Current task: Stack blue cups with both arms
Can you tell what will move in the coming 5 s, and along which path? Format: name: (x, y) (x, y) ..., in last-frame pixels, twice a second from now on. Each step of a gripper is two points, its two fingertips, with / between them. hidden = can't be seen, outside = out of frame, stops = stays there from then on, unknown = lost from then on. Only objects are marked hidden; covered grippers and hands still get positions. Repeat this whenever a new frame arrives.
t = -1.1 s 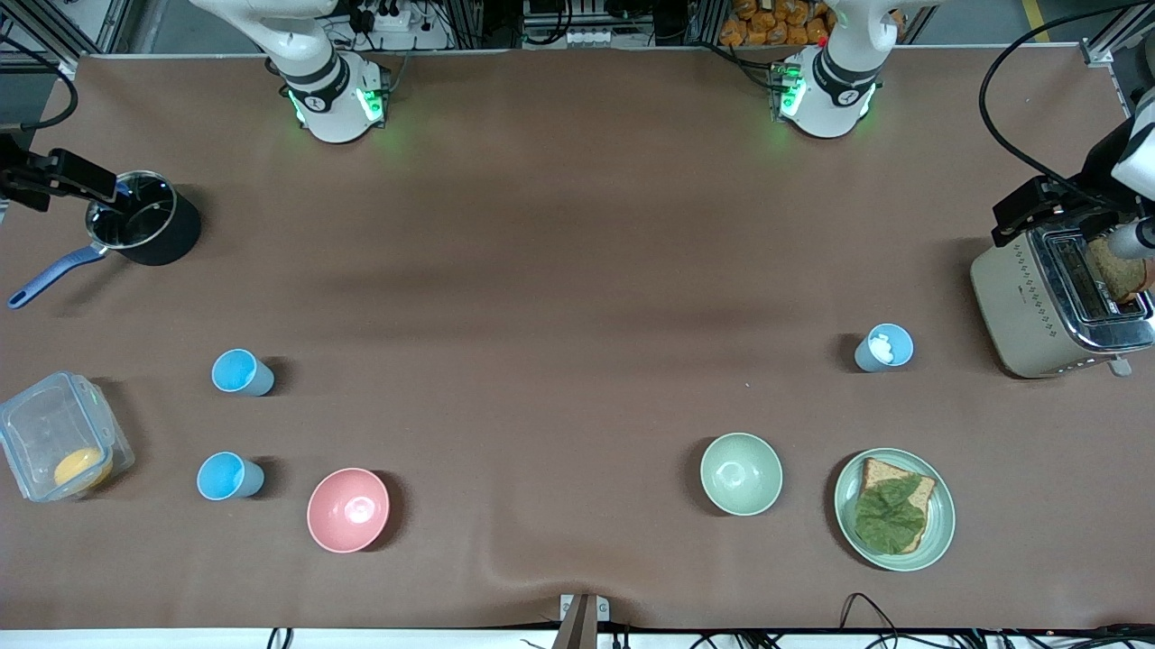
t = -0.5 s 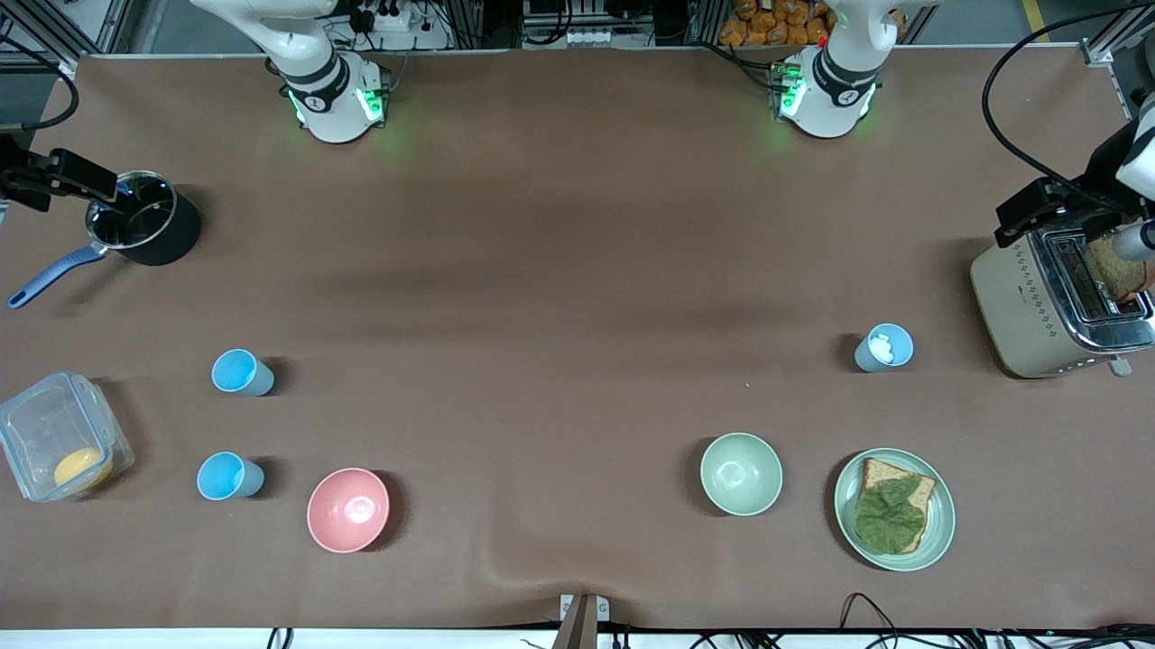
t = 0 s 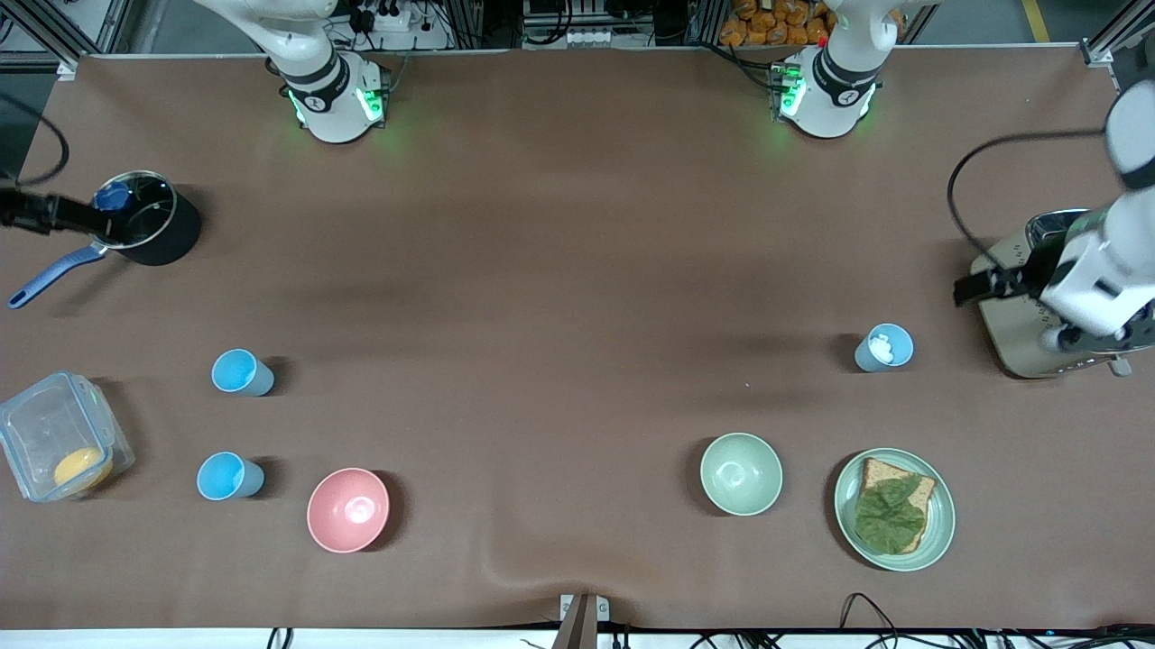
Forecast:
blue cup: (242, 373) (242, 373) (242, 373) (242, 373) (242, 371) (236, 360) (225, 337) (264, 313) (369, 285) (424, 264) (493, 253)
pale blue cup with white contents: (884, 348) (884, 348) (884, 348) (881, 348) (845, 347) (752, 326) (614, 273) (568, 261) hidden (559, 263) (559, 263)
robot's left gripper: (959, 299)/(1026, 291) (907, 333)/(962, 328) (896, 350)/(944, 346) (883, 349)/(911, 348) (876, 353)/(878, 353) (775, 331)/(776, 331) (626, 270)/(628, 270) (586, 257)/(588, 257) (571, 259)/(573, 259) (552, 272)/(588, 267) (613, 276)/(670, 260)
robot's right gripper: (53, 228)/(119, 234) (101, 303)/(152, 315) (165, 354)/(210, 363) (187, 363)/(231, 372) (212, 365)/(233, 369) (219, 361)/(221, 362) (197, 334)/(199, 334) (239, 310)/(242, 311) (349, 277)/(352, 278) (415, 256)/(417, 257) (476, 245)/(479, 247)

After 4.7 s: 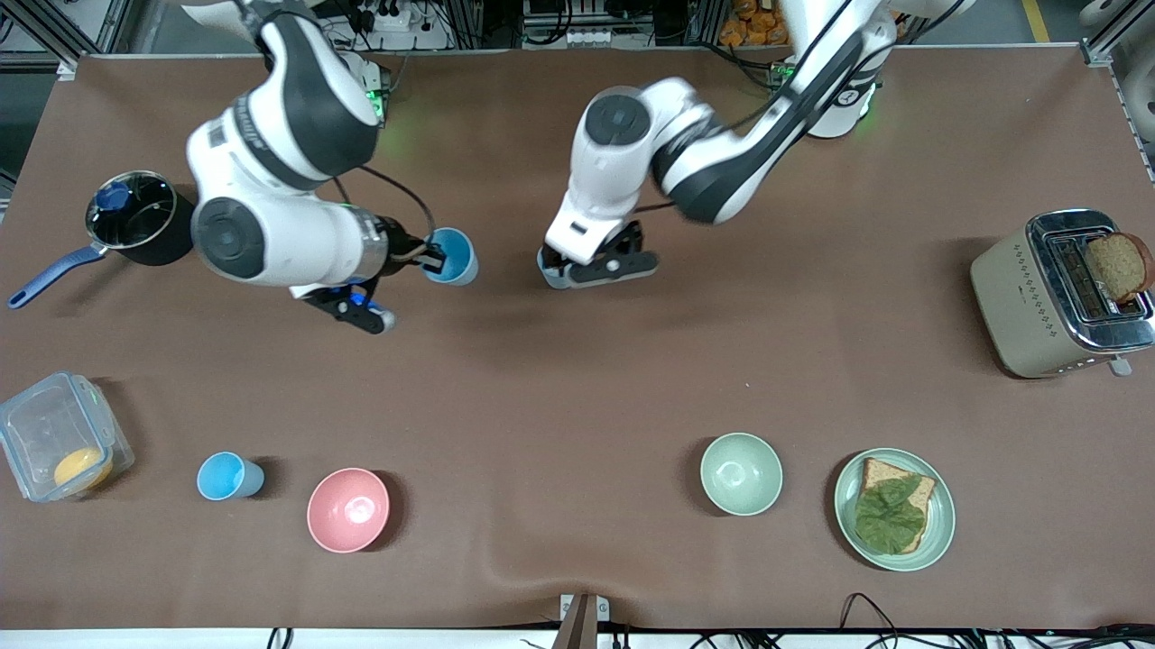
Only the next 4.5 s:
blue cup: (449, 256) (531, 251) (558, 244) stops
robot's left gripper: (562, 271)/(613, 262) (680, 290)/(738, 267) (826, 315)/(894, 297) (918, 315)/(992, 301) (953, 289)/(1030, 277) (989, 270)/(1067, 265) (984, 256)/(1063, 254) (977, 238)/(1057, 236) (969, 233)/(1048, 231) (973, 226)/(1053, 224)
robot's right gripper: (435, 248)/(437, 249) (517, 241)/(519, 242) (546, 234)/(548, 235) (545, 235)/(547, 236) (538, 235)/(547, 241) (482, 242)/(524, 268) (336, 291)/(387, 307) (188, 264)/(247, 270) (69, 217)/(135, 223) (43, 216)/(117, 219)

